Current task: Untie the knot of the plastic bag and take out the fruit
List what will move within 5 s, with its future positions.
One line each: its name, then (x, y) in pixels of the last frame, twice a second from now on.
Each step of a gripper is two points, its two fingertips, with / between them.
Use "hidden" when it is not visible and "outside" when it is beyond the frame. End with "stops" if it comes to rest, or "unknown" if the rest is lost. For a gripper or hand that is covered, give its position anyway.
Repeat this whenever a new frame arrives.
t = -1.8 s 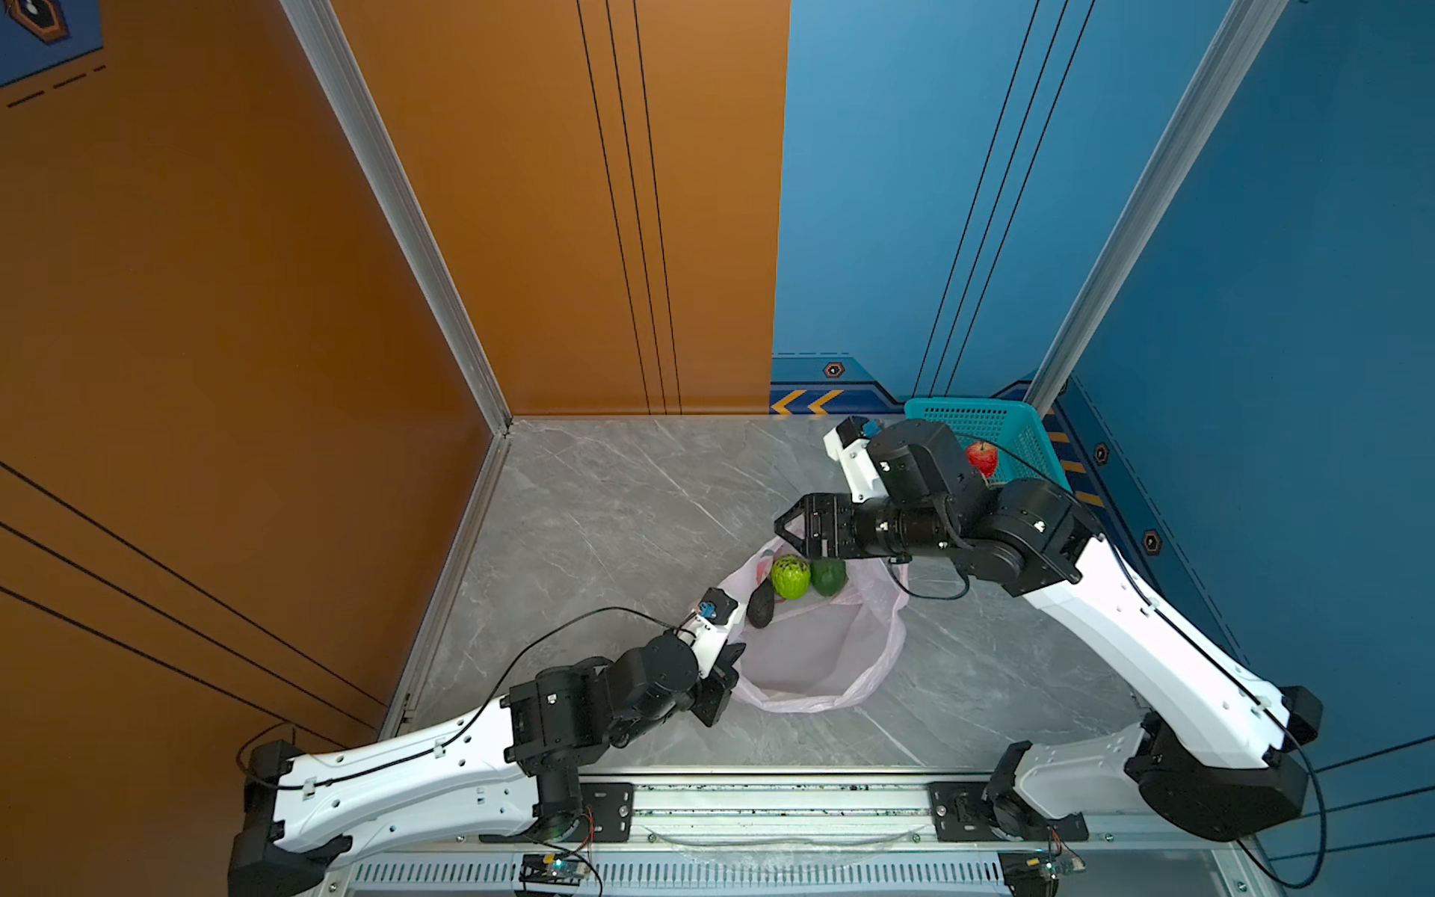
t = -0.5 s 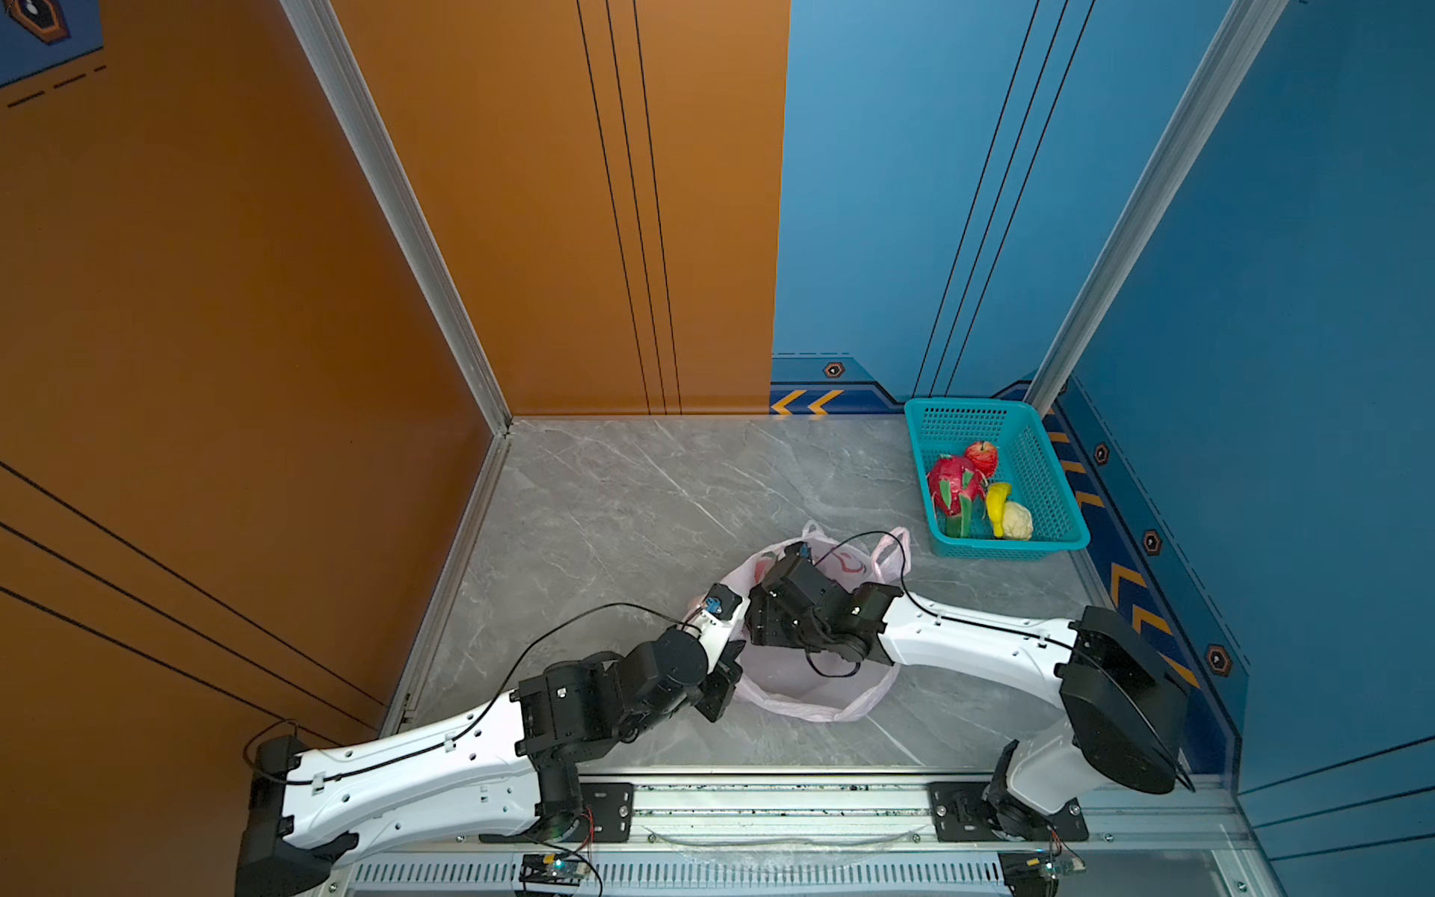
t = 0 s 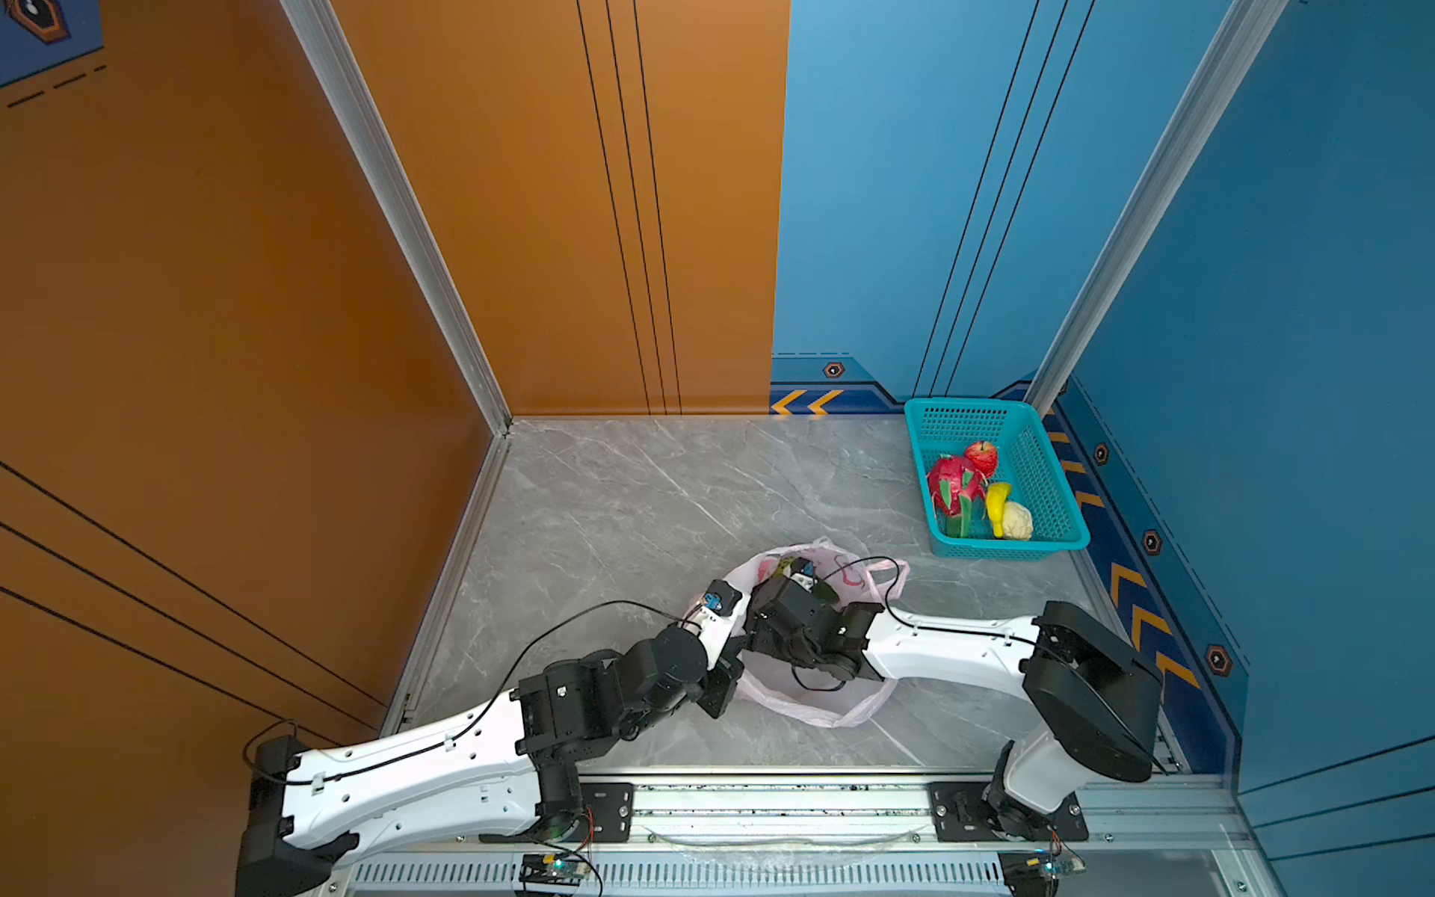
black avocado: hidden hidden hidden hidden hidden (783, 583) (857, 503) (981, 470) (1011, 476) (1008, 468) (1002, 458)
robot's right gripper: (743, 627)/(781, 639) (744, 598)/(779, 616) (740, 584)/(772, 602) (745, 587)/(768, 601) (751, 599)/(777, 611) (758, 579)/(788, 587) (844, 480)/(870, 497) (978, 455)/(1000, 479) (1006, 465)/(1027, 486) (1003, 455)/(1028, 477) (1006, 450)/(1040, 477)

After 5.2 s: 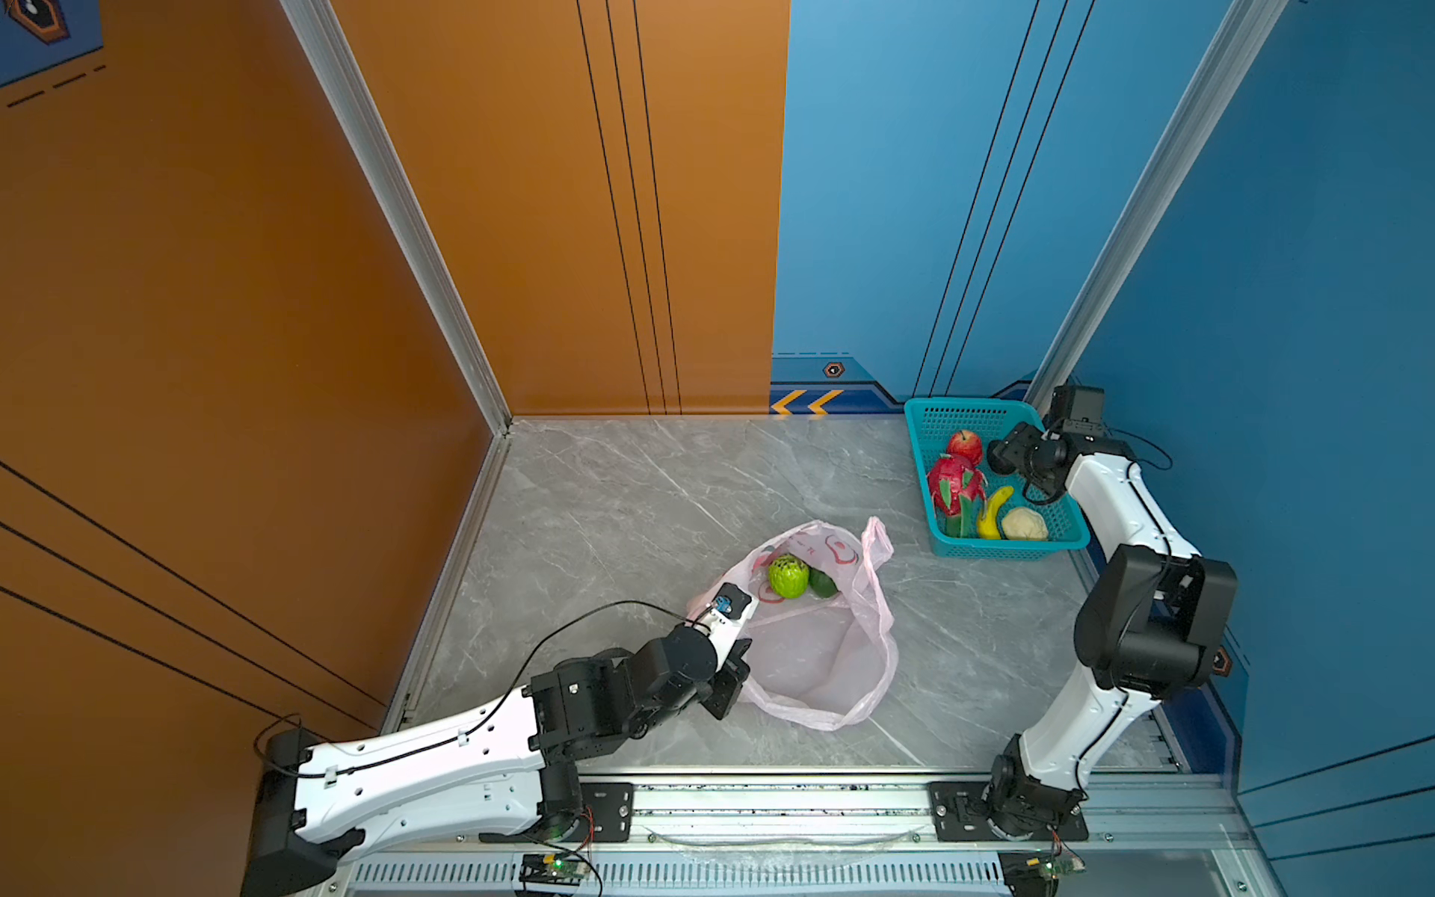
robot's right gripper: (1005, 447)/(1040, 475) (936, 446)/(977, 469) (822, 514)/(867, 524) (771, 555)/(819, 559) (774, 620)/(821, 619) (763, 628)/(807, 630) (767, 591)/(809, 600) (768, 578)/(810, 590) (768, 579)/(800, 589) (768, 579)/(796, 587) (760, 600)/(790, 605)

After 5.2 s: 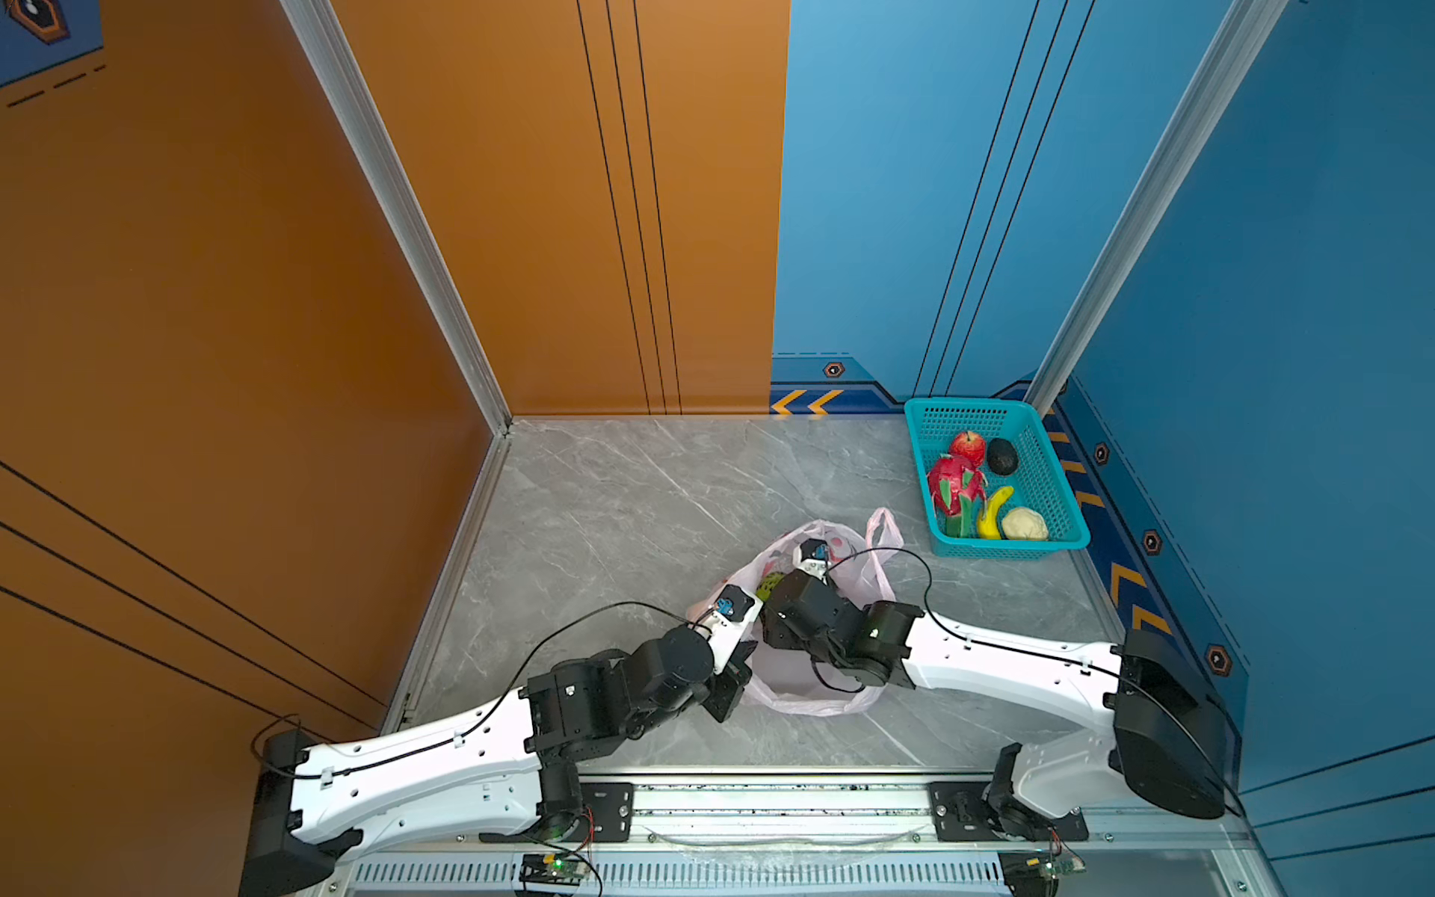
round bright green fruit: (776, 592) (849, 553) (922, 514) (995, 475) (1012, 479) (1008, 485) hidden hidden hidden (1011, 491) (1011, 491)
robot's left gripper: (755, 646)/(756, 646) (754, 644)/(755, 645) (755, 645)/(756, 646) (757, 648)/(758, 648) (757, 649)/(758, 649) (759, 649)/(760, 650) (759, 647)/(760, 648) (759, 647)/(760, 648) (759, 651)/(761, 652) (747, 679)/(748, 680) (726, 678)/(727, 679)
robot's right gripper: (763, 611)/(793, 614) (770, 617)/(803, 618) (834, 518)/(866, 527) (980, 483)/(1007, 505) (1000, 486)/(1023, 506) (992, 472)/(1018, 493) (987, 468)/(1021, 494) (964, 456)/(1005, 482) (876, 503)/(924, 517) (789, 592)/(841, 592) (753, 662)/(804, 655)

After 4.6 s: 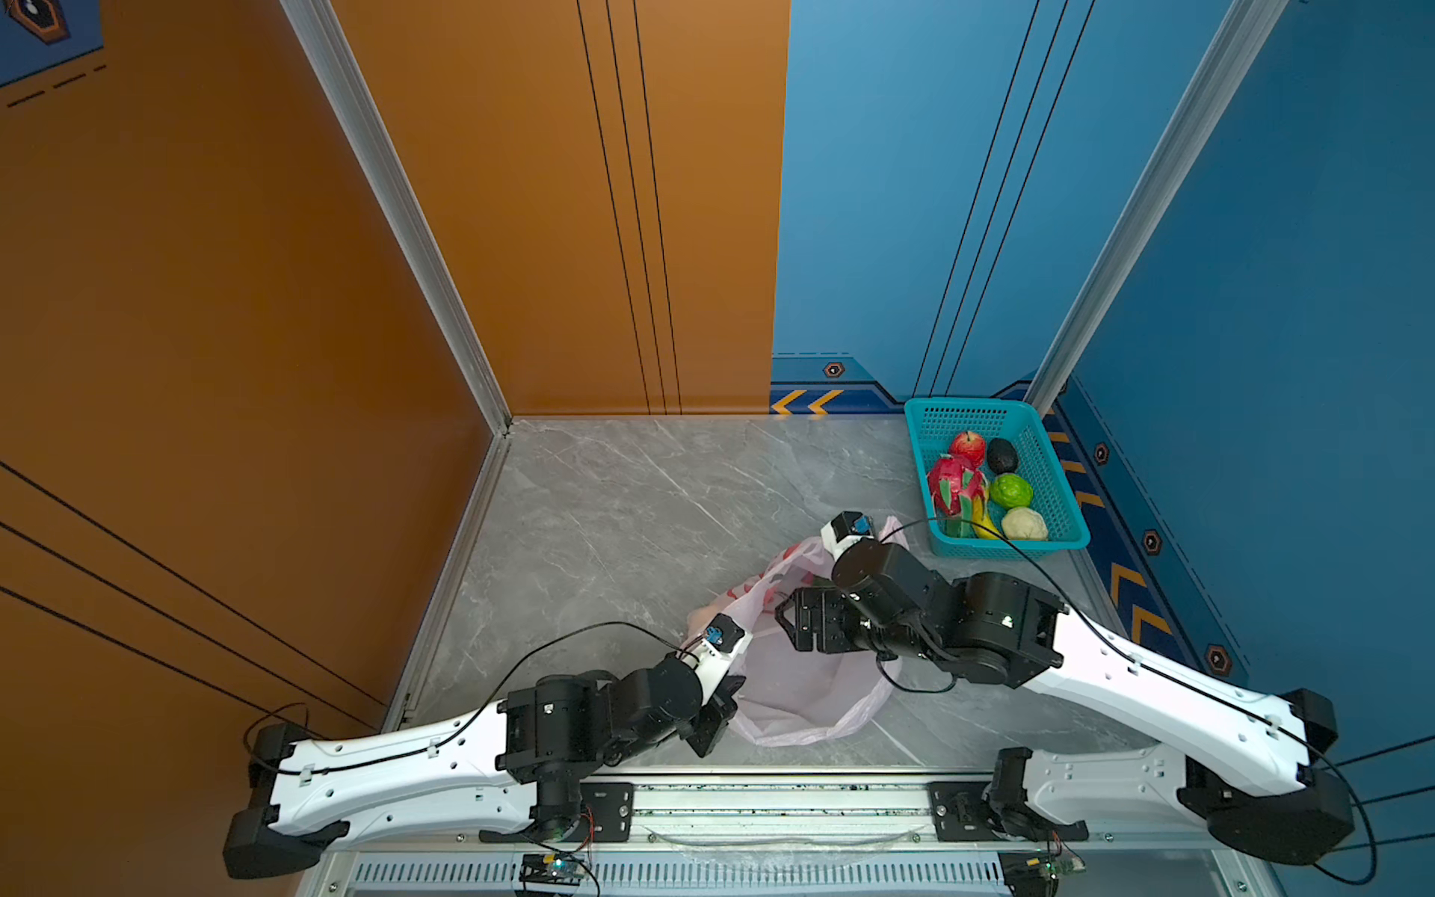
pink plastic bag: (800, 639) (796, 641) (798, 639) (797, 644) (796, 649) (789, 647) (778, 641) (767, 636) (781, 641) (801, 648) (821, 656)
cream-colored pear: (704, 617) (704, 617) hidden (700, 614) (698, 614) hidden hidden hidden hidden hidden (760, 635)
robot's left gripper: (742, 681)/(743, 682) (725, 675)/(726, 676) (720, 656)/(721, 657) (728, 659)/(728, 659) (725, 666)/(725, 667) (724, 667)/(725, 668) (726, 664)/(727, 664) (725, 669)/(726, 670) (716, 660)/(717, 660) stops
robot's right gripper: (778, 613)/(830, 611) (748, 668)/(798, 660) (735, 693)/(783, 688) (714, 651)/(755, 669) (708, 611)/(737, 644) (704, 599)/(723, 637) (697, 588)/(713, 630) (687, 586)/(697, 620) (704, 596)/(711, 621) (723, 603)/(735, 627) (751, 616)/(768, 637)

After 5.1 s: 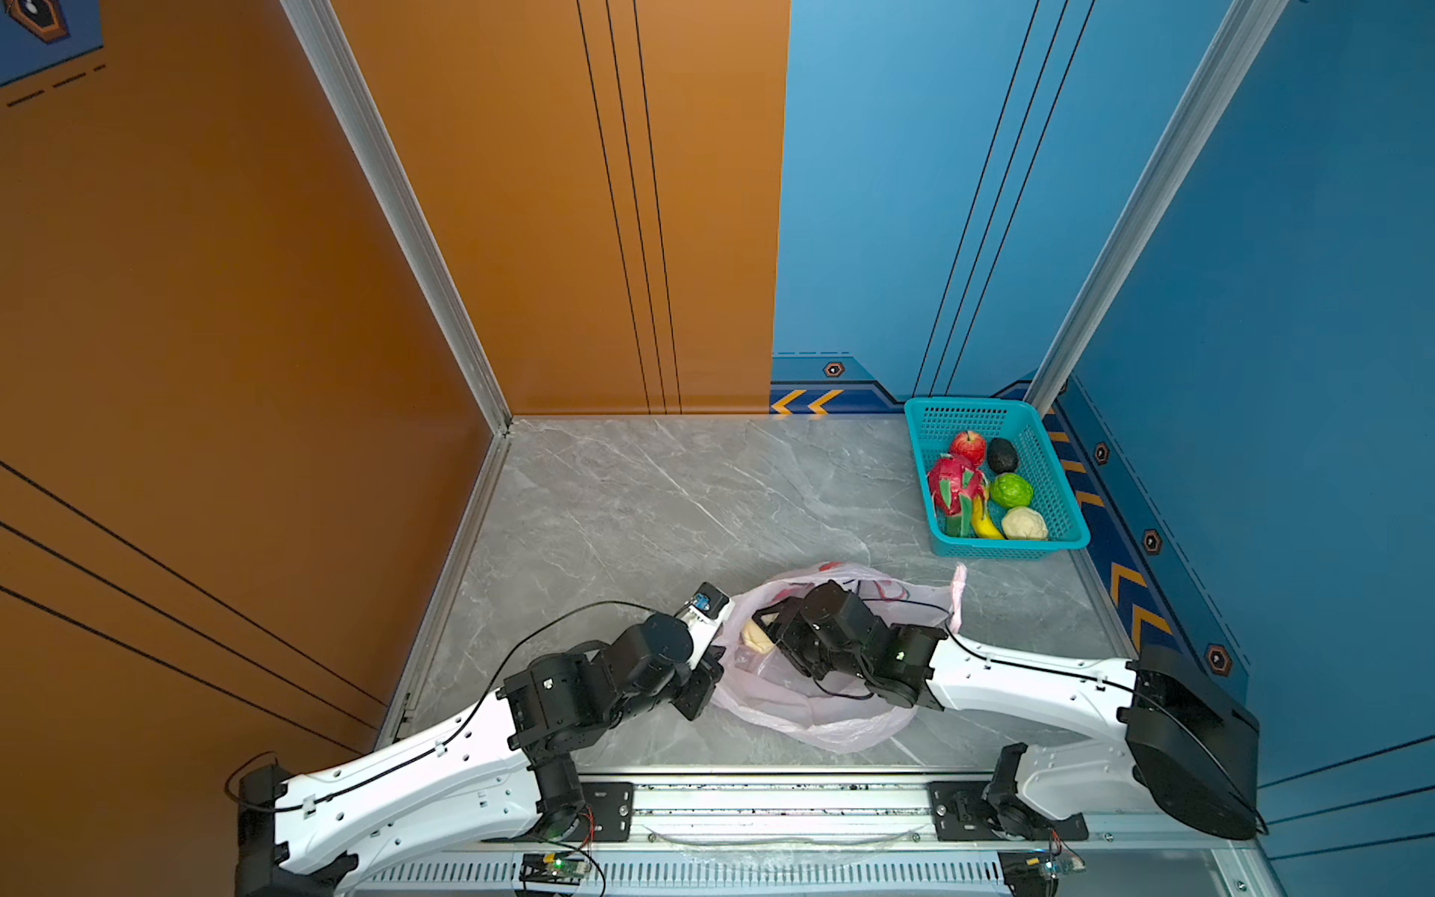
cream-colored pear: (760, 635) (789, 644) hidden (783, 635) hidden hidden (767, 635) (788, 642) (832, 552) (944, 475) (993, 455)
robot's left gripper: (722, 651)/(723, 652) (748, 674)/(749, 674) (757, 673)/(758, 674) (756, 669)/(757, 670) (753, 663)/(754, 664) (748, 660)/(749, 660) (741, 650)/(742, 651) (736, 635)/(737, 635) stops
robot's right gripper: (756, 619)/(775, 639) (781, 624)/(807, 647) (781, 628)/(815, 655) (768, 612)/(797, 636) (744, 602)/(773, 627) (738, 607)/(761, 627) (753, 612)/(778, 631) (772, 625)/(801, 640) (817, 511)/(841, 532) (938, 456)/(959, 482) (990, 435)/(1009, 459)

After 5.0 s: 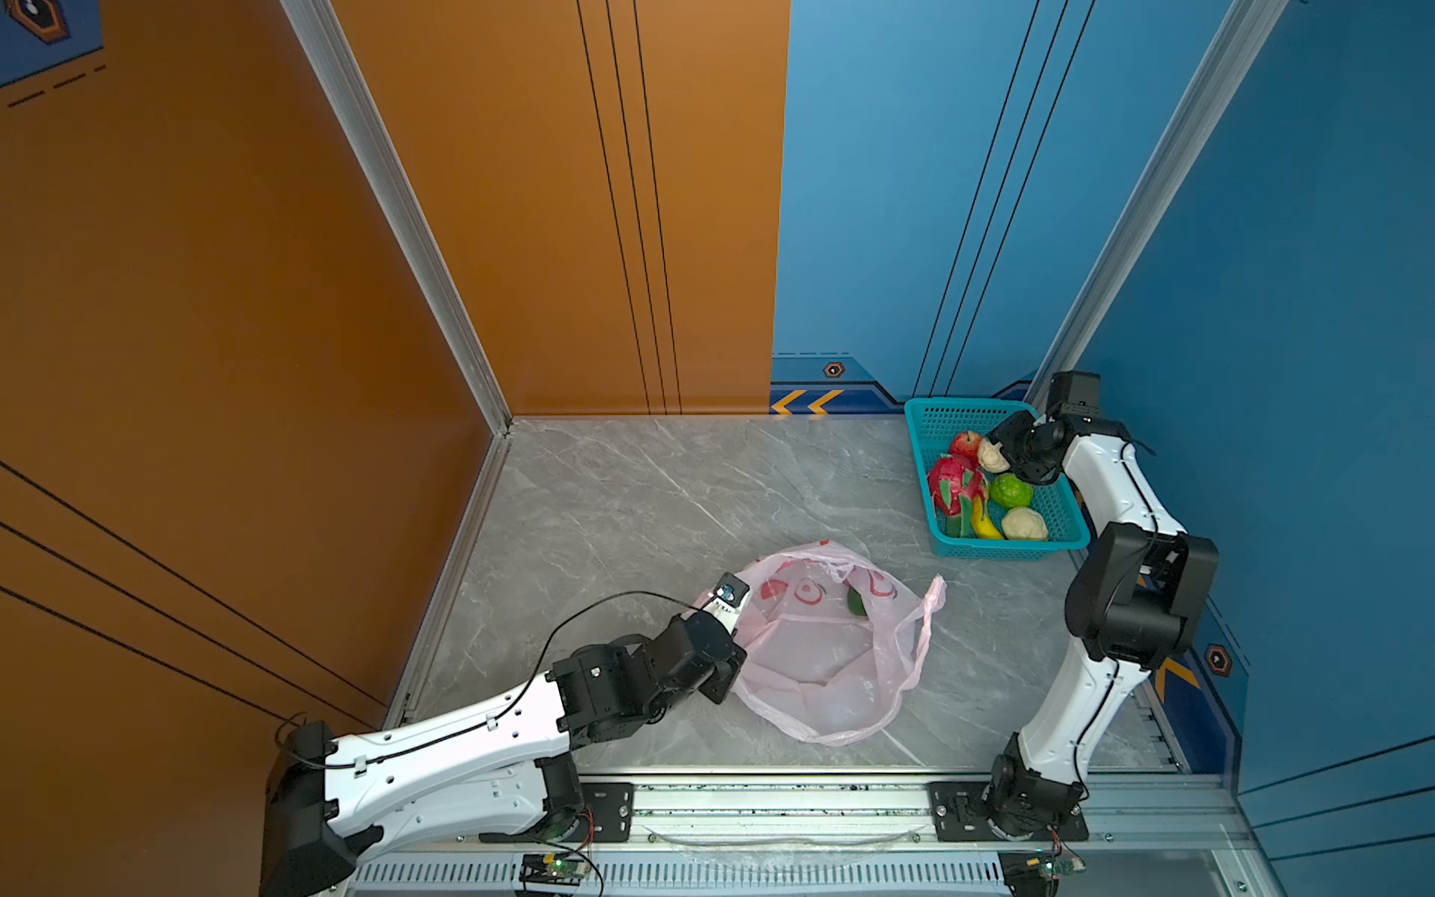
robot's left gripper: (733, 632)/(734, 633) (736, 631)/(737, 632) (736, 634)/(737, 635) (730, 637)/(731, 638) (725, 644)/(725, 645) (726, 643)/(727, 644) (743, 661)/(744, 661) (754, 682)/(755, 683) (767, 702)/(768, 702) stops
robot's right gripper: (990, 435)/(1009, 459) (992, 439)/(1021, 470) (990, 440)/(1025, 475) (930, 445)/(979, 478) (837, 510)/(896, 526) (784, 624)/(850, 620) (796, 681)/(852, 678) (798, 627)/(847, 641) (829, 601)/(879, 623) (839, 598)/(884, 617) (840, 600)/(868, 611)

